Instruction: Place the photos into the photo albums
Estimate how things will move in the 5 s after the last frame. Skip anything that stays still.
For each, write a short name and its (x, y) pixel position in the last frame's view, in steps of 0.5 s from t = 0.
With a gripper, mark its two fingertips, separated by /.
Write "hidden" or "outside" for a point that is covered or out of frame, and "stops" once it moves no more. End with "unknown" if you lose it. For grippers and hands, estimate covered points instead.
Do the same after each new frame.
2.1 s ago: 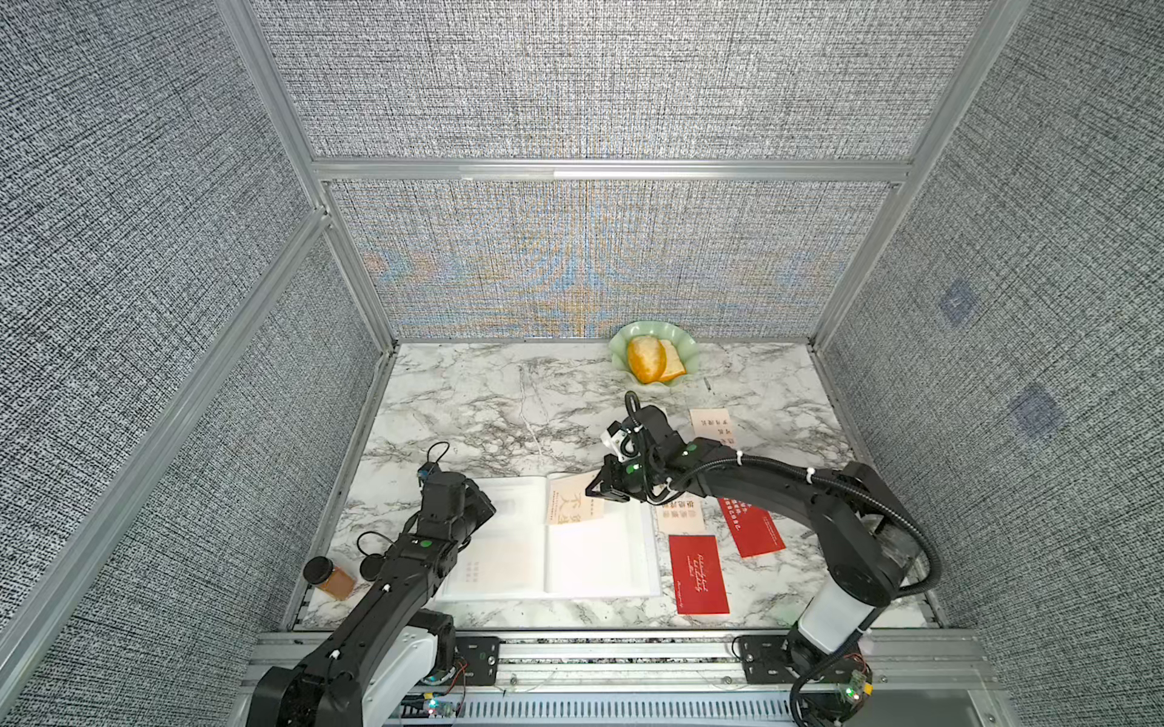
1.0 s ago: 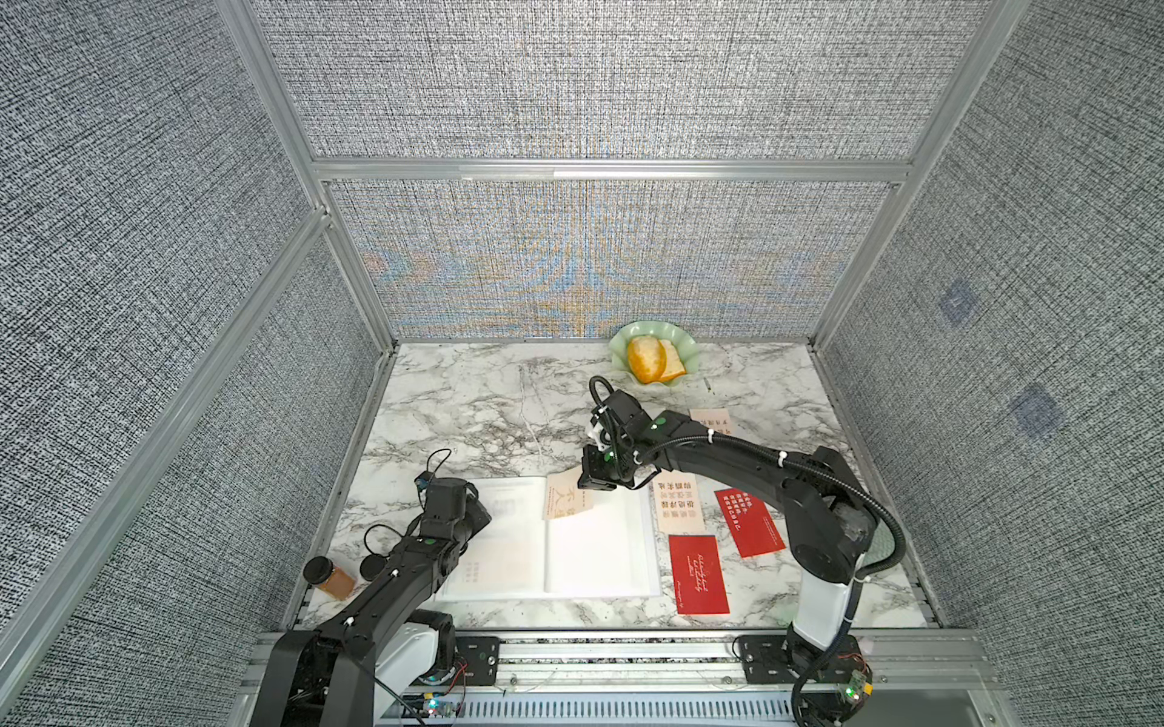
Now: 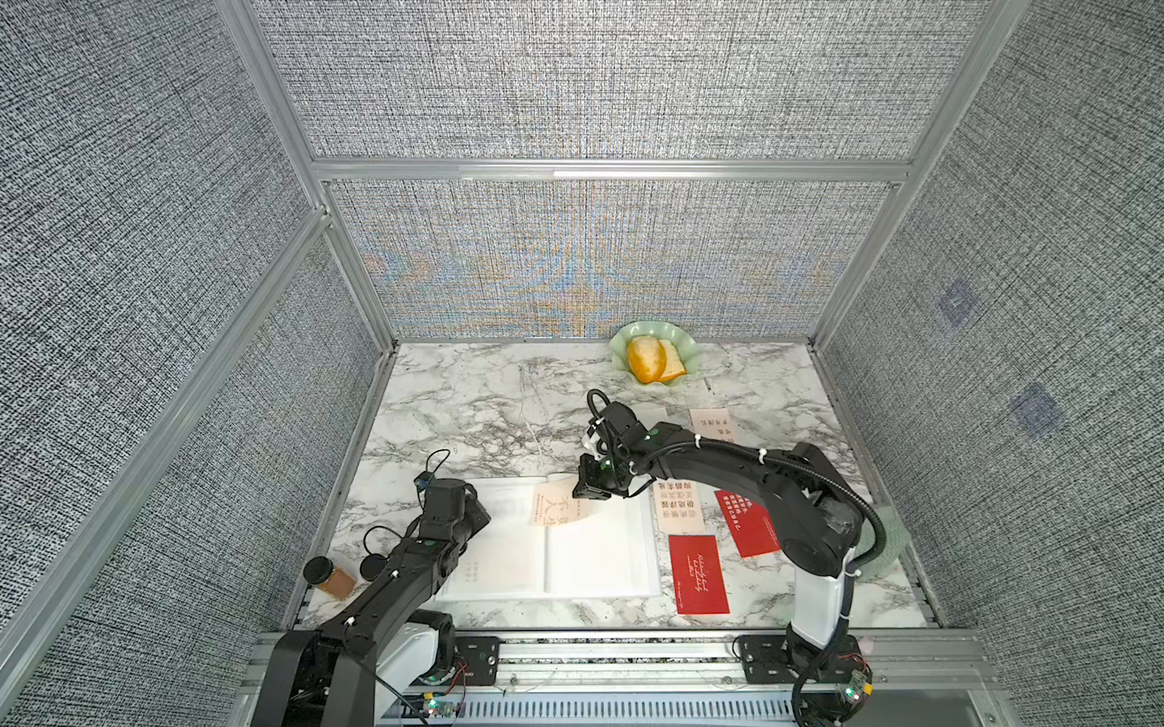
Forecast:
peach illustrated photo card: (566, 502) (571, 494) (571, 494) (562, 505) (535, 502) (533, 502) (531, 502) (523, 503) (513, 506) (504, 507) (504, 507)
robot's left gripper: (470, 512)/(475, 508) (468, 512)/(474, 507) (464, 513)/(470, 509) (464, 514)/(470, 509) (464, 513)/(470, 509) (464, 514)/(470, 509) (464, 514)/(470, 509) (464, 513)/(470, 509) (463, 507)/(469, 503) (475, 491)/(481, 487) (542, 449)/(549, 446)
robot's right gripper: (574, 494)/(575, 494) (575, 477)/(576, 477) (572, 485)/(572, 485) (574, 498)/(575, 498) (546, 493)/(546, 493) (548, 494)/(554, 496) (558, 498)/(566, 499) (536, 494)/(545, 495) (528, 503)/(536, 505) (556, 490)/(564, 492) (635, 478)/(643, 481)

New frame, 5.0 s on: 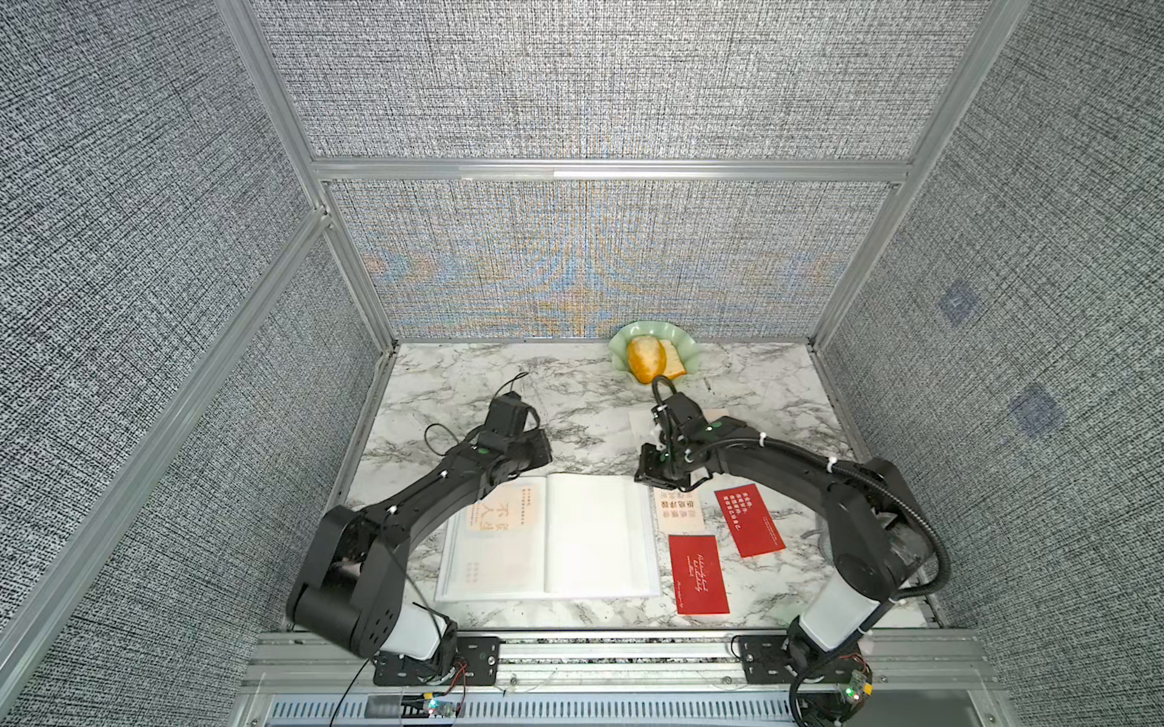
robot's left gripper: (542, 449)/(549, 446) (597, 423)/(603, 422) (628, 427)/(633, 427) (628, 438)/(633, 437) stops
robot's right gripper: (635, 478)/(643, 481) (680, 448)/(688, 451) (683, 437)/(691, 440) (669, 438)/(678, 441) (672, 440)/(680, 442) (663, 442)/(672, 445) (661, 442)/(670, 445) (660, 437)/(667, 441) (656, 434)/(662, 439) stops

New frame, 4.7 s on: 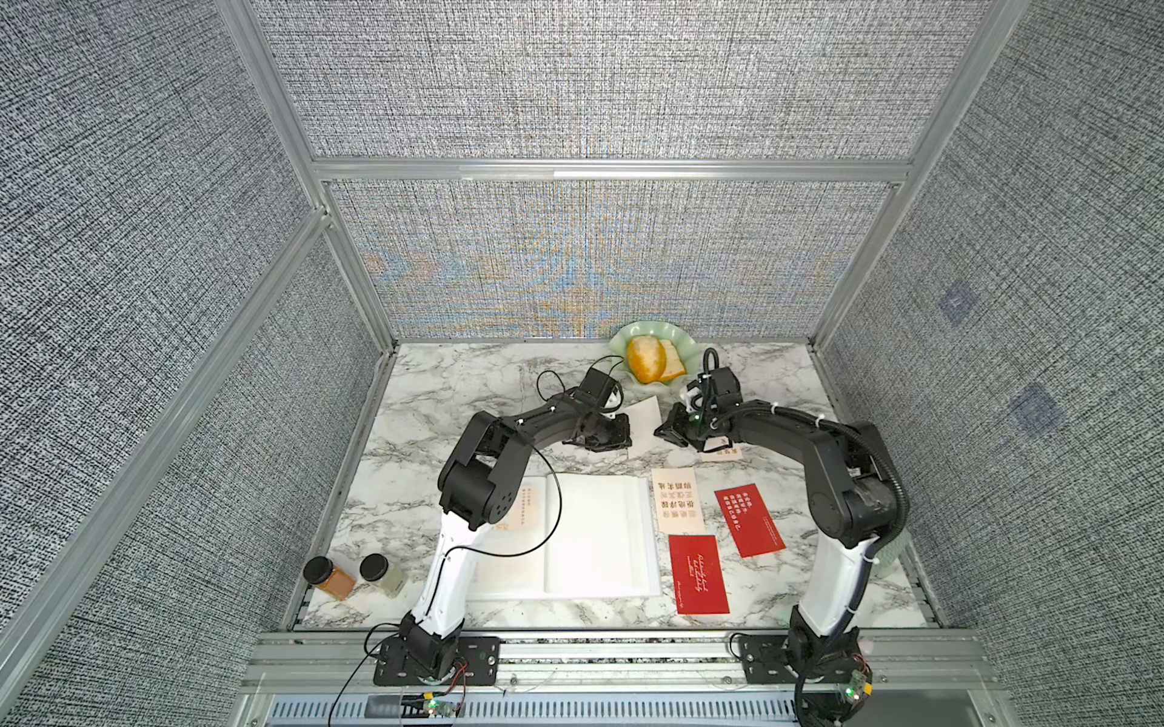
white photo card: (640, 427) (635, 434) (629, 442) (624, 449) (611, 460) (611, 458) (606, 453) (577, 447) (556, 446) stops
robot's left gripper: (629, 443)/(632, 443) (620, 432)/(626, 431) (595, 420)/(605, 417) (587, 433)/(599, 429) (593, 438)/(599, 436) (598, 437)/(598, 437) (590, 433)/(590, 433) (555, 432)/(555, 432) (532, 436)/(532, 436) (524, 441)/(524, 441) (521, 443)/(521, 443)
robot's right gripper: (656, 433)/(656, 433) (658, 427)/(659, 428) (660, 427)/(660, 427) (644, 459)/(644, 459) (630, 467)/(631, 467) (631, 464)/(631, 464) (631, 464)/(635, 468) (621, 469)/(627, 474) (587, 453)/(591, 460) (566, 450)/(568, 454) (563, 446)/(563, 446)

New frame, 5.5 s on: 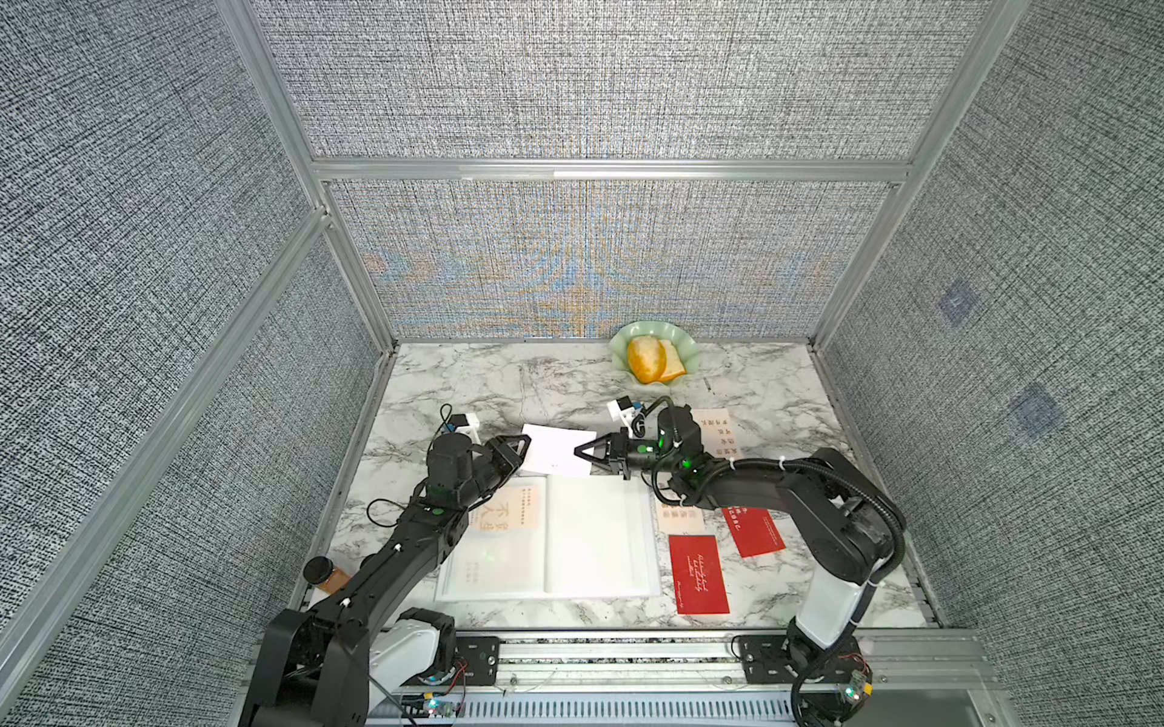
white photo card: (558, 451) (575, 481) (581, 517) (577, 539) (575, 542) (574, 544) (567, 549) (550, 556) (537, 560) (527, 562) (518, 563)
robot's left gripper: (521, 447)/(528, 438) (500, 495)/(507, 489) (484, 522)/(490, 518) (478, 531)/(481, 528) stops
robot's right gripper: (576, 450)/(576, 450) (593, 473)/(593, 474) (586, 521)/(586, 521) (582, 533)/(583, 533) (577, 534)/(577, 534) (578, 539)/(579, 539) (574, 544)/(575, 544) (566, 550)/(567, 550) (559, 551)/(568, 552) (563, 556)/(572, 556) (546, 563)/(556, 562)

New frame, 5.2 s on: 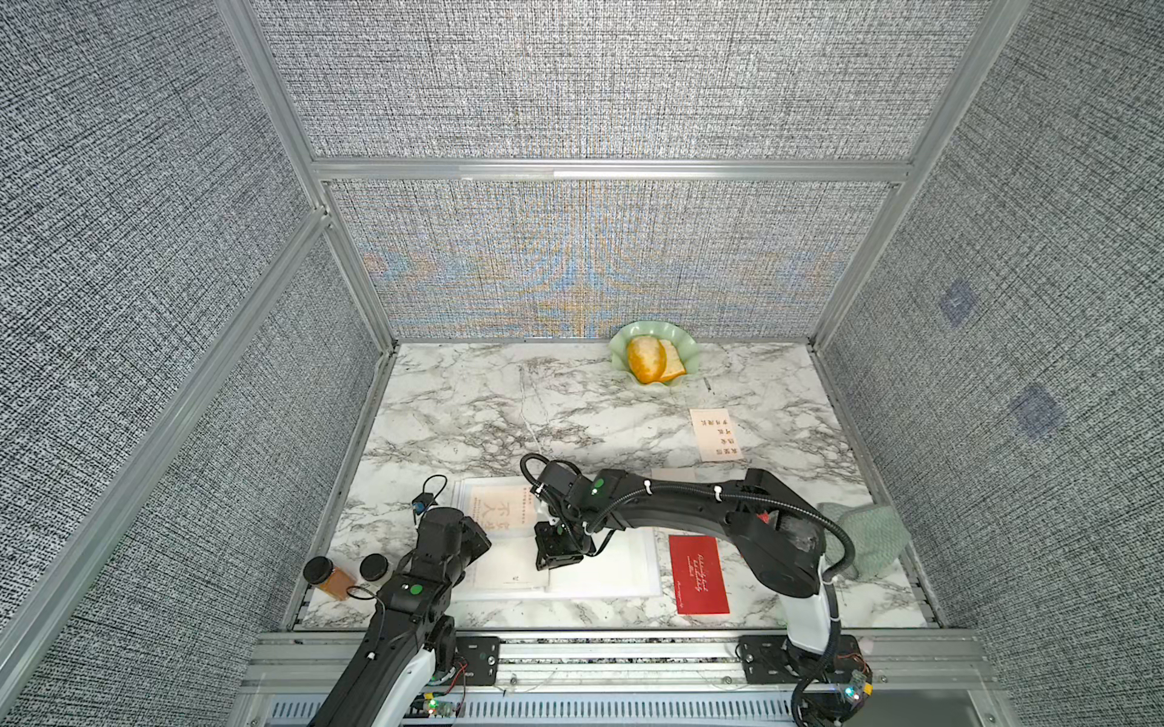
translucent photo album page: (598, 536) (598, 536) (598, 536) (598, 536) (597, 536) (596, 536) (593, 536) (590, 535) (583, 534) (561, 534) (539, 534)
robot's left gripper: (474, 529)/(478, 527) (475, 529)/(478, 527) (475, 522)/(478, 519) (490, 504)/(495, 501) (576, 495)/(581, 494) (605, 514)/(609, 514) (588, 520)/(594, 520) (578, 519)/(584, 519) (573, 519)/(579, 519) (570, 513)/(579, 513) (520, 471)/(530, 468)
robot's right gripper: (537, 566)/(547, 565) (530, 570)/(539, 569) (528, 567)/(537, 568) (566, 545)/(578, 545) (615, 516)/(626, 519) (622, 515)/(633, 517) (612, 513)/(623, 515) (608, 508)/(619, 511) (609, 510)/(620, 513) (598, 515)/(609, 518) (552, 513)/(562, 515)

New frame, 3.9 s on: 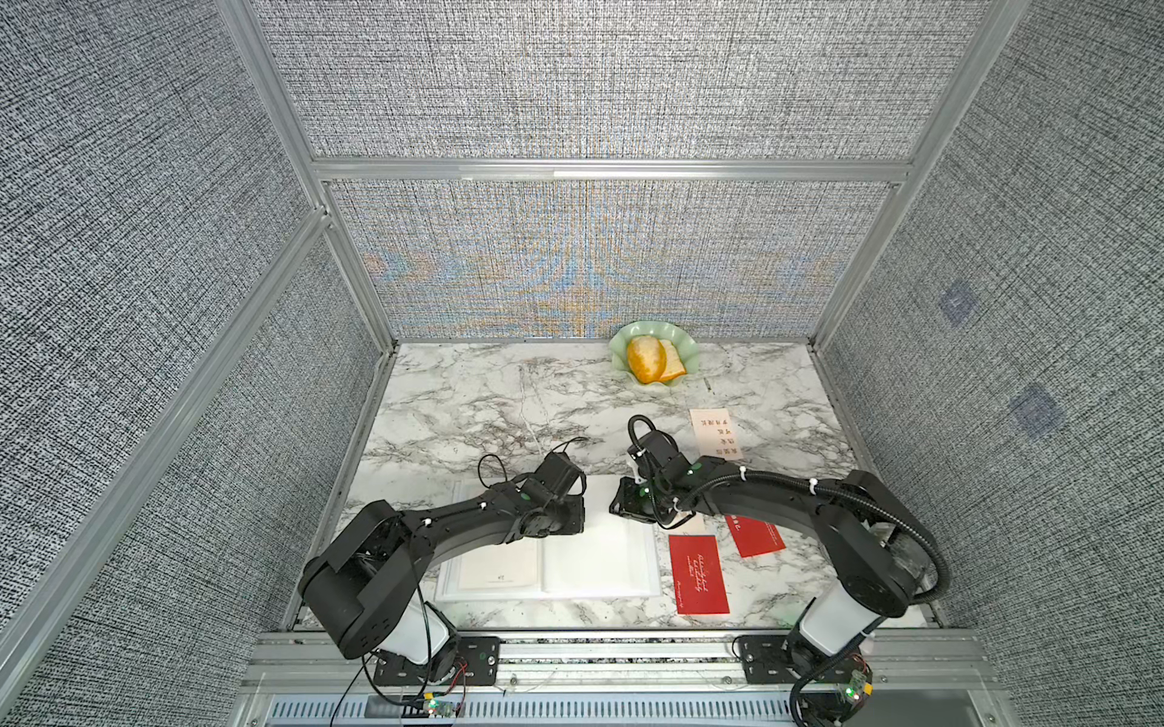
translucent photo album page: (587, 534) (565, 534) (543, 534) (523, 535) (511, 536) (499, 537) stops
robot's left gripper: (574, 519)/(580, 519) (572, 518)/(579, 518) (534, 476)/(544, 474) (463, 457)/(476, 453) (450, 447)/(464, 442) (517, 446)/(529, 443) (603, 456)/(616, 456) (658, 479)/(670, 481) (663, 494)/(672, 496) (656, 501)/(665, 502) (655, 502)/(664, 504)
robot's right gripper: (610, 509)/(621, 512) (602, 515)/(613, 518) (566, 513)/(576, 515) (487, 514)/(498, 514) (476, 510)/(487, 509) (587, 487)/(598, 488) (680, 486)/(696, 491) (705, 504)/(722, 511) (697, 501)/(714, 508) (691, 495)/(708, 502) (681, 493)/(698, 498)

